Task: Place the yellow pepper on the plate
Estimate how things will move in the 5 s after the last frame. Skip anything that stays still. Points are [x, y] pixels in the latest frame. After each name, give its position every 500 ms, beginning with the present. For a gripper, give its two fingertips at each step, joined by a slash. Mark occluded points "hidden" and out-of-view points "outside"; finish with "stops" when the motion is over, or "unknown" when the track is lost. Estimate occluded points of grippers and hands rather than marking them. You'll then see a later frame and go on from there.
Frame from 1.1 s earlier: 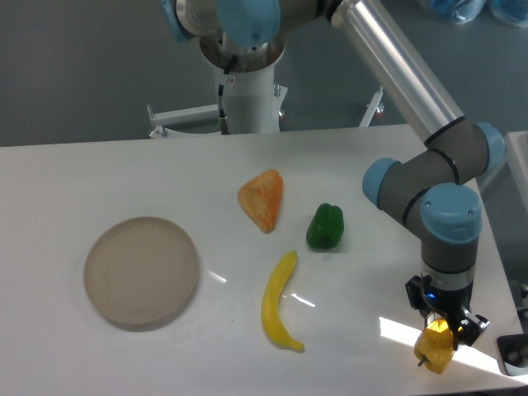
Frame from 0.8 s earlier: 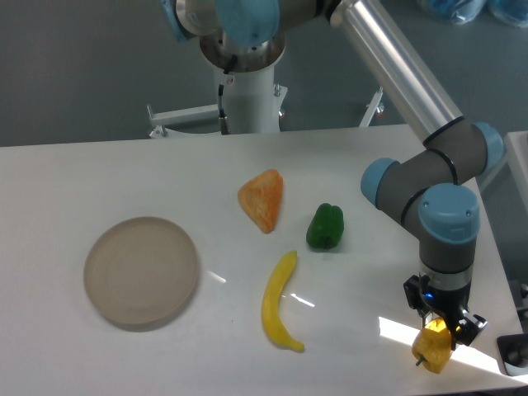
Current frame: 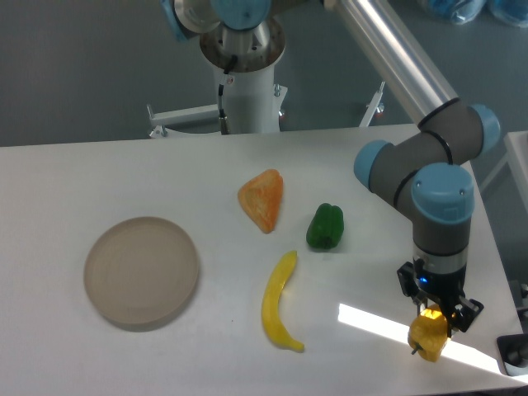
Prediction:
yellow pepper: [428, 334] [386, 298] [290, 271] [243, 267] [196, 264] [148, 261] stops
gripper: [450, 336]/[428, 322] [409, 300]/[386, 288] [305, 264]/[283, 258] [204, 249]/[181, 245] [172, 246]/[150, 242] [161, 255]/[142, 247] [155, 260]/[137, 251] [156, 258]/[138, 250] [157, 259]/[138, 250] [164, 259]/[126, 242] [203, 249]/[160, 235]

